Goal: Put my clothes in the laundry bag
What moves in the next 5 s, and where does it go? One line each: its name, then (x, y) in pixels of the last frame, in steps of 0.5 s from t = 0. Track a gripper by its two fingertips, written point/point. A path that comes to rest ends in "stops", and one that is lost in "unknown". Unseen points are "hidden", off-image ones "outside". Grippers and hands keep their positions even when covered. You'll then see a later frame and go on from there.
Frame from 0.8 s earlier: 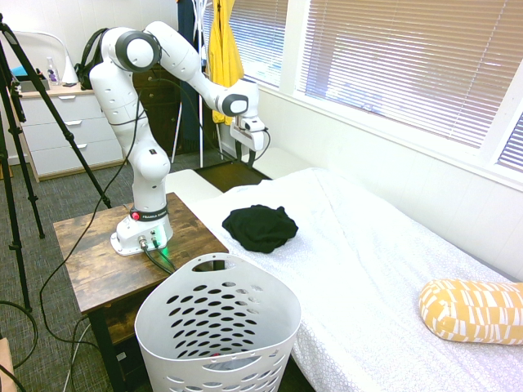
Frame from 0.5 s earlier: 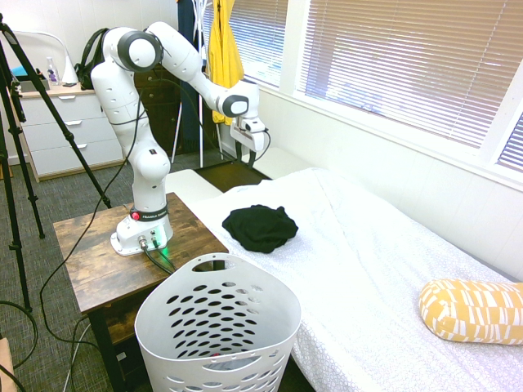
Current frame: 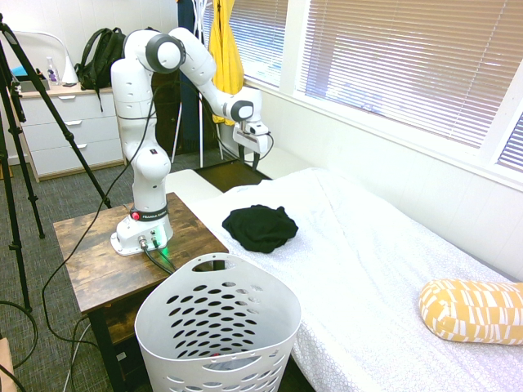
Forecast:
dark green garment: (261, 228) (261, 228) (261, 228) (261, 228) (261, 228) (261, 228) (261, 229) (261, 229) (261, 228) (264, 223) (268, 208)
gripper: (255, 169)/(245, 163) (256, 180)/(245, 175) (253, 199)/(243, 196) (254, 207)/(243, 207) (257, 213)/(246, 213) (256, 217)/(245, 216) (252, 222)/(244, 221) (248, 222)/(245, 222) (246, 223)/(246, 223) (254, 206)/(253, 206) (269, 167)/(269, 167)

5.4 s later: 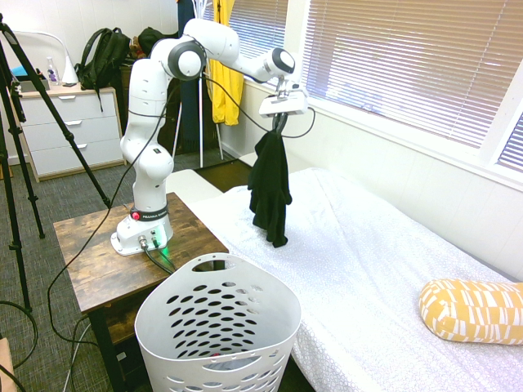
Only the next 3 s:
dark green garment: (270, 186) (245, 191) (220, 195) (214, 225) (240, 296) (229, 325) (217, 353)
gripper: (277, 135)/(276, 135) (281, 88)/(280, 88) (245, 65)/(245, 65) (224, 109)/(224, 109) (222, 226)/(222, 225) (190, 279)/(191, 277) (237, 263)/(236, 256)

